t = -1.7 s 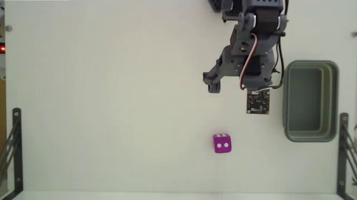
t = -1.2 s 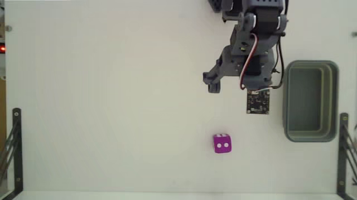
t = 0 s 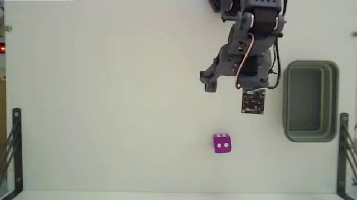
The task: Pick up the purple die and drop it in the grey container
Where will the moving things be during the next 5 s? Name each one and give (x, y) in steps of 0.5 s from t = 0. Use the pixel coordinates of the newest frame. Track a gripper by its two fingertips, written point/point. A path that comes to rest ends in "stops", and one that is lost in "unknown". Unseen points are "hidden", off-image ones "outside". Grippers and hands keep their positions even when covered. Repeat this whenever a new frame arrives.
gripper: (237, 83)/(238, 37) (237, 86)/(238, 40) (233, 103)/(235, 57) (231, 120)/(233, 73) (229, 133)/(231, 86) (227, 144)/(230, 97) (226, 157)/(228, 110) stops

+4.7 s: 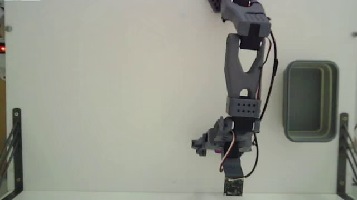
gripper: (225, 156)/(227, 111) (225, 156)/(227, 111) (225, 156)/(227, 112) (225, 156)/(227, 114) (225, 156)/(227, 115) (224, 156)/(226, 117) (224, 156)/(226, 119) (224, 157)/(226, 122) (224, 157)/(226, 124) (224, 157)/(226, 126) (224, 157)/(226, 128)

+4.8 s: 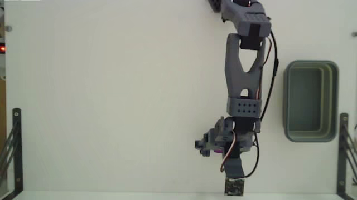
gripper: (224, 157)/(226, 127) (224, 157)/(226, 129) (224, 157)/(225, 132) (224, 157)/(225, 134) (224, 157)/(225, 136) (224, 157)/(225, 138) (224, 157)/(225, 140) (224, 157)/(225, 140) (224, 157)/(225, 139) (227, 161)/(228, 142) (228, 161)/(229, 142)

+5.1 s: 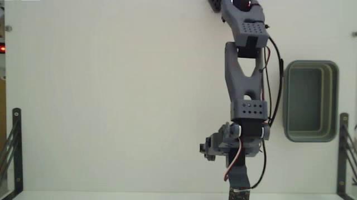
purple die: hidden hidden hidden hidden hidden (299, 106) (303, 103) (306, 101) (307, 100) (309, 95) (310, 91)
gripper: (228, 161)/(229, 142) (232, 160)/(232, 142) (253, 155)/(251, 136) (281, 144)/(275, 126) (304, 130)/(295, 112) (320, 116)/(308, 99) (327, 111)/(314, 95) (327, 111)/(314, 95) (327, 111)/(312, 92) (329, 110)/(296, 67) (329, 110)/(296, 67)

